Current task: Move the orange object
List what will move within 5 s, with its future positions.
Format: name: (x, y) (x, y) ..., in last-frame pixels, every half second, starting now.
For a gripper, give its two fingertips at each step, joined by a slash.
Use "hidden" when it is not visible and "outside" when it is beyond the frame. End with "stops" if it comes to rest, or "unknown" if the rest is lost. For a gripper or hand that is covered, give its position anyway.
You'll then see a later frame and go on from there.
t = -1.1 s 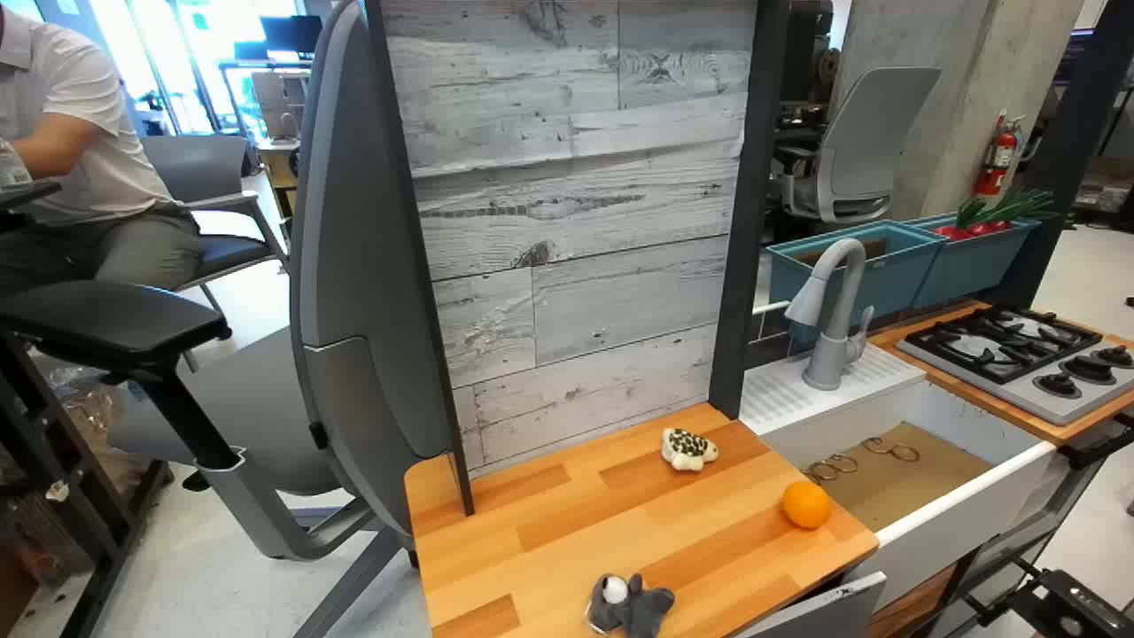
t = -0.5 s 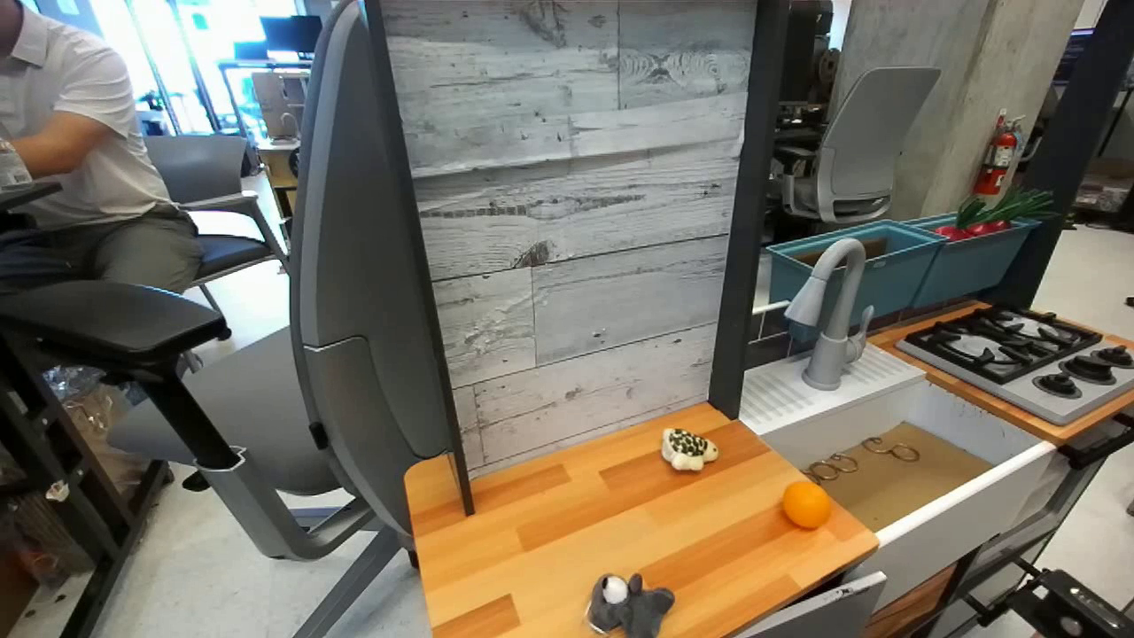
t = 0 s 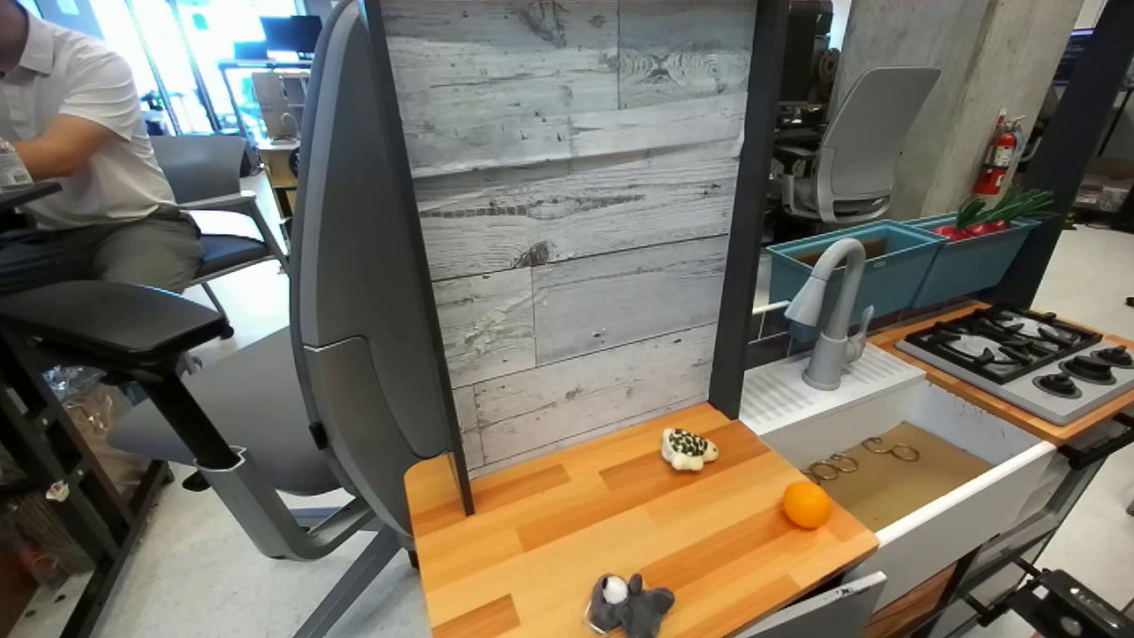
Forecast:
orange ball: (806, 505) (806, 505) (806, 505) (806, 505) (806, 505) (806, 505) (806, 505) (806, 505) (797, 508) (758, 524) (733, 530)
gripper: outside outside outside/(1037, 186) (1007, 307)/(928, 343) (928, 397)/(869, 441) (885, 446)/(837, 495) (861, 473)/(817, 524) (833, 488)/(796, 528) (809, 504)/(787, 526) (766, 522)/(743, 545) (742, 523)/(718, 546)

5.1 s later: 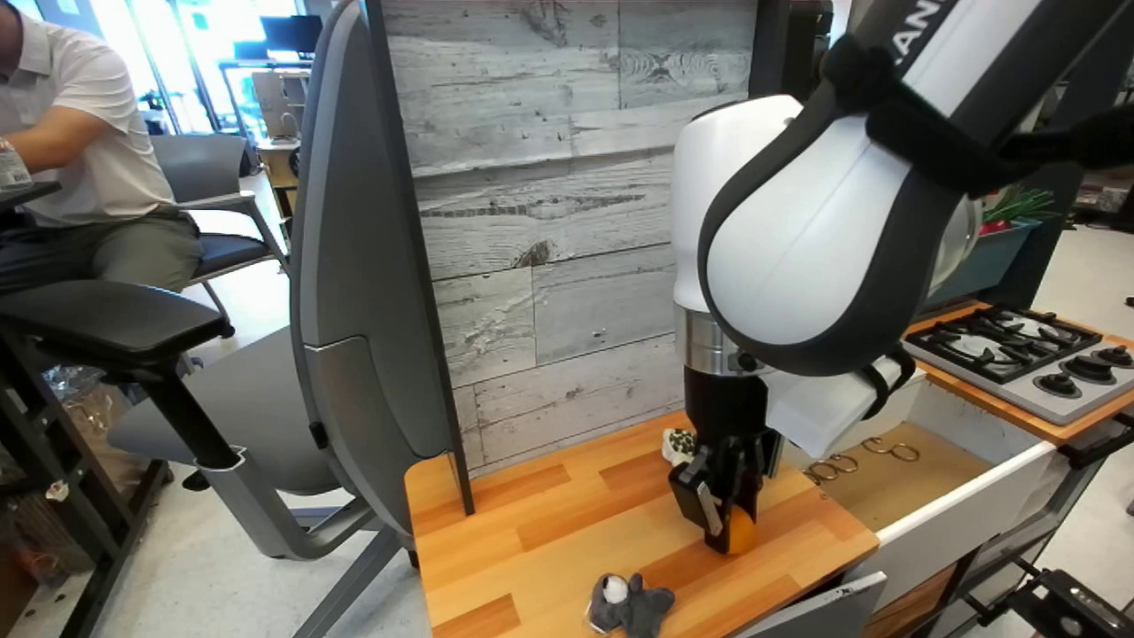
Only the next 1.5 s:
gripper: (741, 523)/(718, 547) (744, 522)/(715, 551) (767, 494)/(716, 547) (816, 465)/(759, 515)

